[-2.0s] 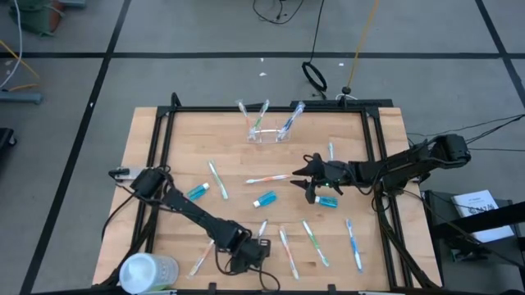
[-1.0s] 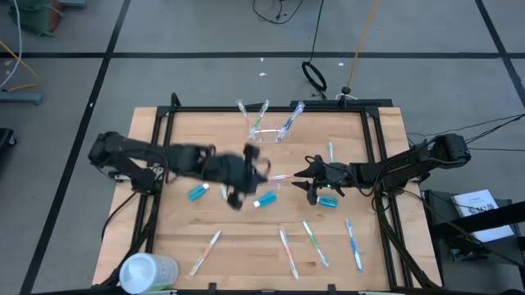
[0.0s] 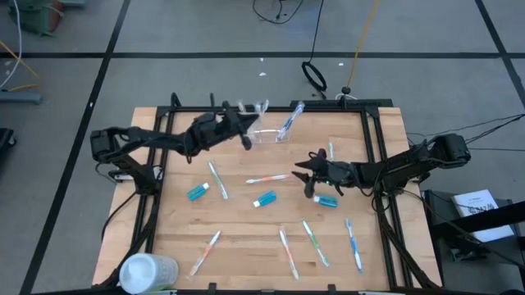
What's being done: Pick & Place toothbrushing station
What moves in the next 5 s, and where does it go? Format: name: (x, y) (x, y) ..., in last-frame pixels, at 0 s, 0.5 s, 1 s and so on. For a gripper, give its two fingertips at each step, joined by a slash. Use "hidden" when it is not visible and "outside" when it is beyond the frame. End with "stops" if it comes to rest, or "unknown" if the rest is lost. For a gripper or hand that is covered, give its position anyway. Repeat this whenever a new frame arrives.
robot's left gripper: (258, 115)/(259, 116) (253, 118)/(253, 119) (254, 127)/(254, 127) (247, 120)/(249, 122) (234, 118)/(241, 125) (240, 149)/(243, 158) (241, 153)/(244, 162) stops
robot's right gripper: (292, 171)/(295, 164) (292, 168)/(295, 162) (292, 168)/(295, 162) (292, 168)/(295, 162) (292, 168)/(295, 162) (292, 184)/(293, 176) (286, 208)/(285, 199) (309, 201)/(311, 193) (315, 203)/(317, 195) (319, 203)/(321, 196) (307, 202)/(308, 197)

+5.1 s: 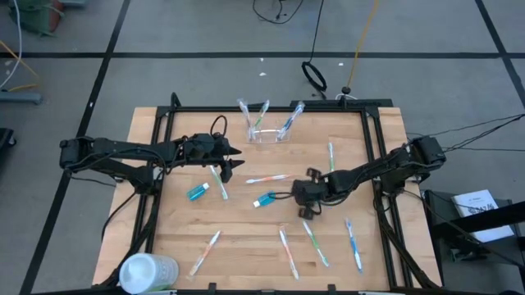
robot's right gripper: (296, 196)/(298, 192) (262, 133)/(266, 128) (265, 116)/(269, 113) (265, 119)/(269, 116) (264, 124)/(269, 119) (264, 138)/(268, 131) (269, 196)/(268, 187) (256, 209)/(254, 201) (259, 207)/(258, 199) (271, 206)/(267, 198) (272, 206)/(269, 199)

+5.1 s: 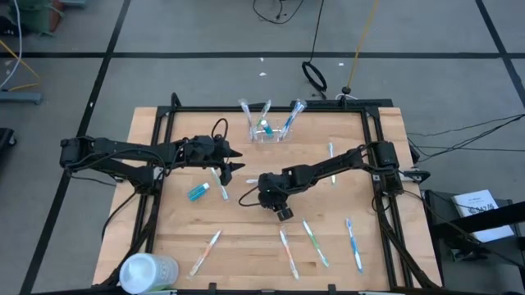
small teal mouthwash bottle: hidden hidden (250, 132) (260, 126) (271, 120) (268, 121) (269, 125) (271, 130) stops
robot's right gripper: (272, 205)/(270, 199) (266, 196)/(264, 192) (240, 146)/(240, 140) (253, 120)/(255, 116) (263, 116)/(265, 113) (259, 116)/(261, 113) (260, 119)/(264, 115) (260, 120)/(265, 114) (277, 131)/(281, 124) (295, 163)/(297, 155) (325, 168)/(331, 162)

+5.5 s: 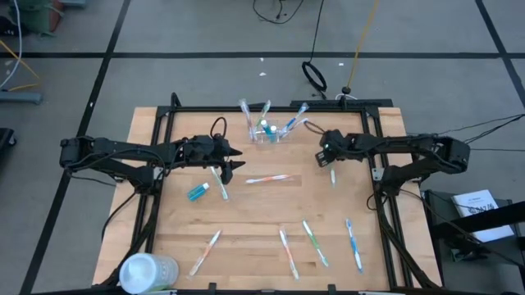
wrapped green toothbrush: (331, 163) (331, 165) (311, 157) (290, 131) (278, 120) (280, 121) (281, 124) (281, 126) (282, 125) (282, 123) (277, 124)
robot's right gripper: (328, 153)/(335, 150) (329, 155)/(332, 153) (298, 147)/(298, 147) (287, 124)/(287, 124) (272, 111)/(272, 111) (278, 113)/(278, 113) (282, 117)/(282, 117) (282, 119)/(283, 118) (285, 119)/(287, 118) (281, 129)/(286, 123) (293, 151)/(298, 144)

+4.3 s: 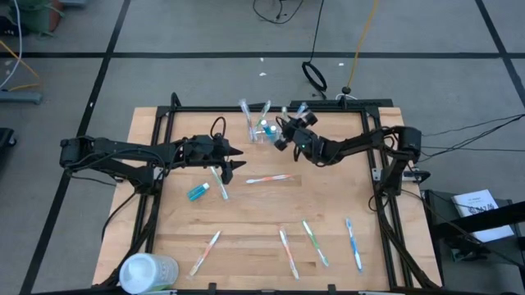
robot's left gripper: (243, 153)/(246, 163) (243, 153)/(246, 163) (237, 159)/(241, 167) (232, 171)/(235, 180) (236, 176)/(238, 186) (237, 176)/(239, 186) (237, 175)/(239, 185) (240, 167)/(242, 178) (242, 168)/(244, 178) (226, 176)/(227, 187) (224, 185)/(223, 195)
robot's right gripper: (282, 121)/(287, 117) (288, 140)/(293, 134) (292, 163)/(296, 156) (293, 174)/(295, 167) (298, 171)/(300, 165) stops

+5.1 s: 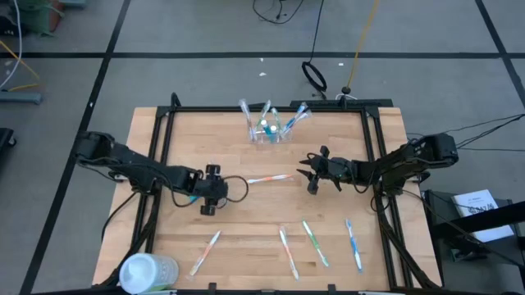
wrapped teal toothbrush: (218, 179) (218, 179) (220, 182) (228, 184) (252, 163) (261, 126) (260, 121) (260, 126) stops
robot's left gripper: (224, 186)/(222, 197) (230, 188)/(229, 198) (233, 187)/(230, 197) (238, 194)/(237, 194) (266, 156)/(267, 156) (262, 112)/(262, 112) (261, 115)/(262, 115) (260, 121)/(261, 122) (256, 128)/(257, 129) (251, 125)/(255, 128) (251, 129)/(259, 138)

